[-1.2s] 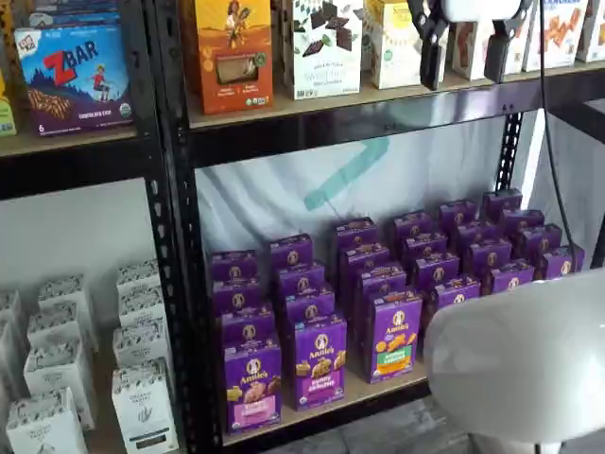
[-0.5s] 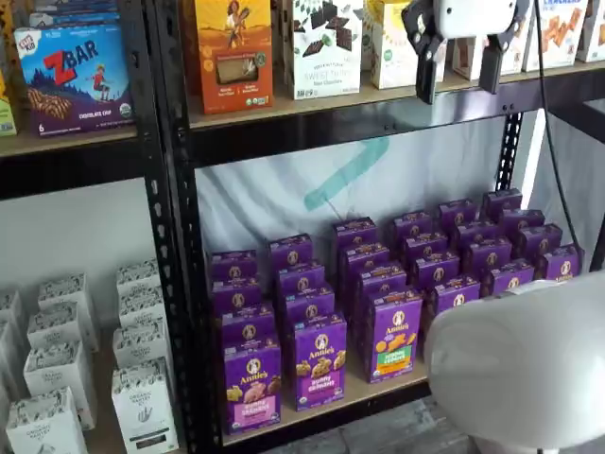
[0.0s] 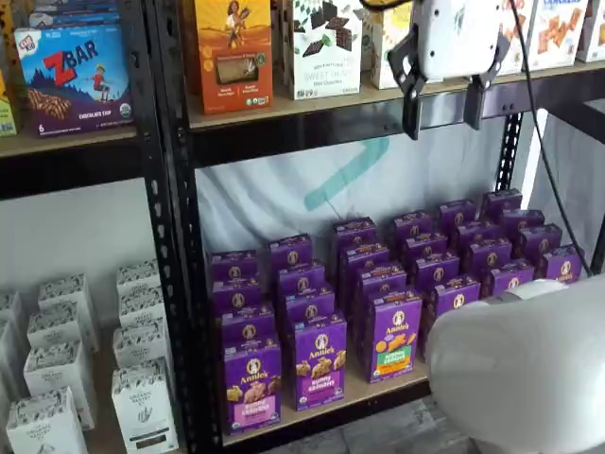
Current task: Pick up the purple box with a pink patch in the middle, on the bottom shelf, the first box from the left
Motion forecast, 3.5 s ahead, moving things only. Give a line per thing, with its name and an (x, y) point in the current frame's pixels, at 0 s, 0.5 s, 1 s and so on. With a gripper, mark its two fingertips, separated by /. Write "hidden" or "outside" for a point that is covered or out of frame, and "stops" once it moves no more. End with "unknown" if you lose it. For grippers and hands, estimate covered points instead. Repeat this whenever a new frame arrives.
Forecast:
black two-finger gripper: (411, 138)/(472, 128) (399, 191)/(458, 181) (385, 242)/(440, 236) (371, 279)/(424, 270) (357, 315)/(409, 305) (347, 348)/(396, 336) (337, 373)/(383, 361) (327, 385)/(372, 374)

